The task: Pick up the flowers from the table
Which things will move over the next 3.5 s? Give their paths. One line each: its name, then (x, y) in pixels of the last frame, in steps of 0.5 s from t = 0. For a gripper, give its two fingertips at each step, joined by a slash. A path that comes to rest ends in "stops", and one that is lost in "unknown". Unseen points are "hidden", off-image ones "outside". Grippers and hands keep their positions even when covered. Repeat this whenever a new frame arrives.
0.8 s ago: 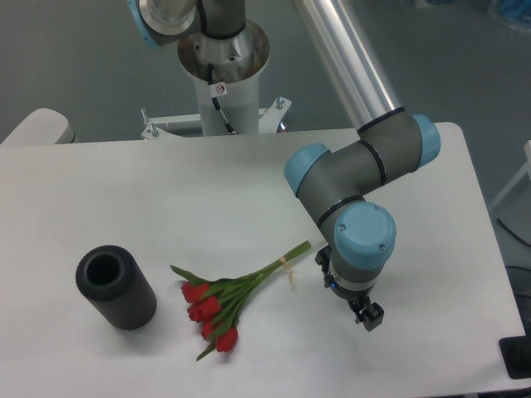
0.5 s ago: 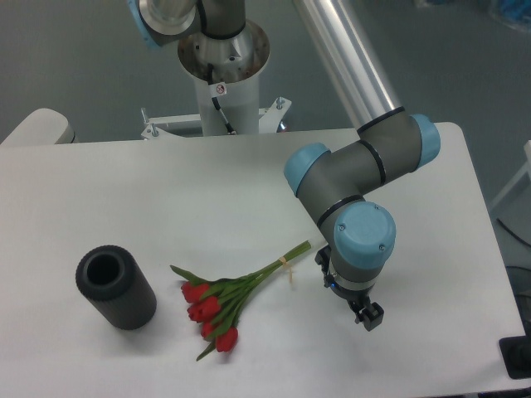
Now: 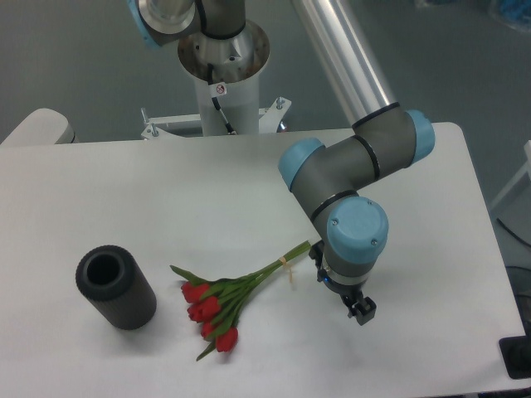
red tulip bouquet: (237, 293) (237, 293) (237, 293) (237, 293) (253, 299) (272, 307) (298, 321) (312, 324)
gripper: (353, 314)/(325, 275) (306, 289)/(281, 250) (275, 284)/(249, 250) (261, 293)/(235, 268) (256, 287)/(255, 286) (274, 287)/(274, 287) (312, 306)/(312, 306) (332, 313)/(332, 313)

